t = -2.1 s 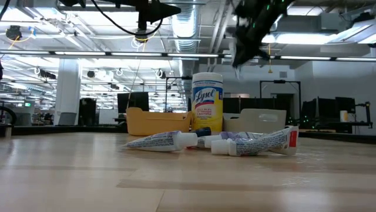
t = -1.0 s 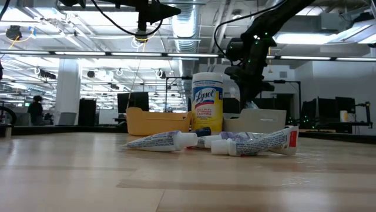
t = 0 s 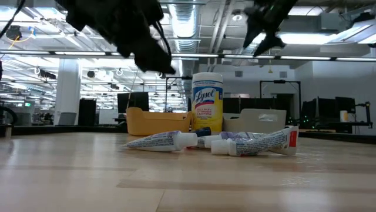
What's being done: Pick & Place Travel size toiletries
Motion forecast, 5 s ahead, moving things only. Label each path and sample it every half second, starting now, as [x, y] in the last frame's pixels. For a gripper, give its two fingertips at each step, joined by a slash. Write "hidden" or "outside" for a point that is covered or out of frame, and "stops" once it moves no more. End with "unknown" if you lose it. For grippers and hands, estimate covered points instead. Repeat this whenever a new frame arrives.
lavender toothpaste tube with white cap: [161, 141] [161, 141] [161, 141] [165, 137] [173, 106] [179, 69] hidden hidden hidden hidden hidden
robot's left gripper: [175, 71]/[170, 58] [179, 113]/[170, 104] [177, 136]/[165, 134] [171, 149]/[165, 151] [182, 114]/[181, 113] [169, 68]/[172, 68] [155, 90]/[159, 90] [152, 70]/[160, 64] [134, 26]/[139, 17] [130, 23]/[135, 12] [130, 24]/[135, 14]
robot's right gripper: [243, 50]/[253, 58] outside outside outside outside outside outside [253, 2]/[255, 19] [204, 85]/[207, 87] [193, 115]/[191, 107] [198, 122]/[196, 116]

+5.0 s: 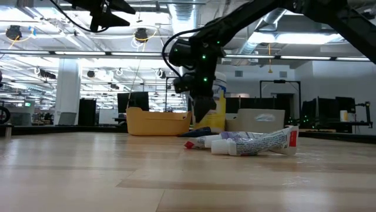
robot's left gripper: [130, 24]/[135, 14] [129, 25]/[135, 15] [130, 25]/[135, 14] [145, 41]/[146, 32] [191, 86]/[194, 86] [194, 110]/[194, 110] [186, 120]/[186, 120] [184, 130]/[185, 130] [182, 129]/[189, 133] [183, 137]/[187, 137] [192, 136]/[192, 136]
robot's right gripper: [198, 122]/[196, 116] [193, 120]/[193, 119] [188, 120]/[188, 120] [192, 52]/[192, 52] outside outside outside [243, 1]/[243, 1] [241, 1]/[241, 1] outside outside

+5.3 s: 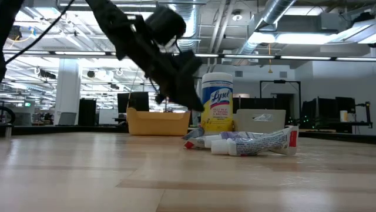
dark blue tube: [194, 134] [194, 134] [194, 134] [192, 133] [190, 133] [190, 132] [196, 116] [251, 59] [354, 19] hidden hidden
robot's left gripper: [202, 113]/[202, 113] [180, 39]/[180, 39] outside outside outside outside outside outside outside outside outside
robot's right gripper: outside [232, 7]/[232, 7] [194, 88]/[213, 92] [175, 117]/[199, 122] [180, 136]/[204, 139] [188, 138]/[197, 139] [202, 121]/[206, 121] [258, 64]/[263, 64] outside outside outside

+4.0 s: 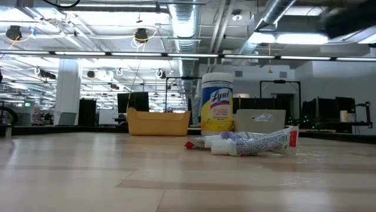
white toothpaste tube with red end: [214, 143] [214, 143] [214, 143] [214, 143] [214, 143] [214, 143] [214, 143] [208, 140] [170, 89] [166, 71] [161, 85]
robot's left gripper: outside outside outside outside [87, 25]/[84, 15] [92, 30]/[90, 18] stops
robot's right gripper: outside outside outside [279, 42]/[285, 55] [220, 64]/[213, 69] [240, 115]/[229, 115] [247, 148]/[236, 145] [235, 149]/[233, 148] [177, 98]/[178, 98] [169, 75]/[171, 76] [167, 95]/[169, 95]

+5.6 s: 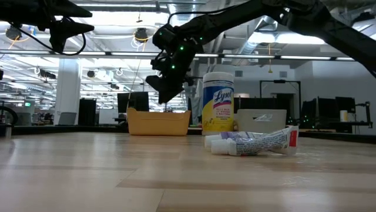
lavender toothpaste tube with white cap: [239, 140] [239, 140] [239, 140] [239, 140] [239, 140] [240, 141] [239, 141] [190, 102] [163, 86] [167, 98] hidden
white toothpaste tube with red end: [257, 144] [257, 144] [257, 144] [257, 144] [257, 144] [295, 144] stops
robot's right gripper: [161, 103]/[165, 102] [165, 65]/[172, 67] [198, 44]/[197, 51] [206, 92]/[202, 97] [205, 131]/[202, 130] [210, 156]/[206, 153] [211, 155]/[209, 155] [154, 100]/[155, 100] [150, 71]/[151, 72] [157, 92]/[159, 92] [159, 78]/[167, 78]

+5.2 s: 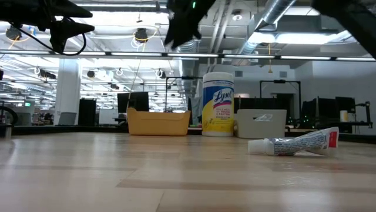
white toothpaste tube with red end: [295, 144] [295, 144] [295, 144] [295, 143] [296, 143] [286, 136] [234, 103] [177, 85] hidden hidden hidden
robot's right gripper: [165, 47]/[171, 50] [191, 8]/[195, 18] [207, 48]/[210, 56] [228, 84]/[227, 93] [260, 153]/[256, 150] [263, 159]/[261, 157] [216, 116]/[217, 117] [158, 67]/[160, 68] [150, 83]/[154, 85] [156, 36]/[166, 43] outside

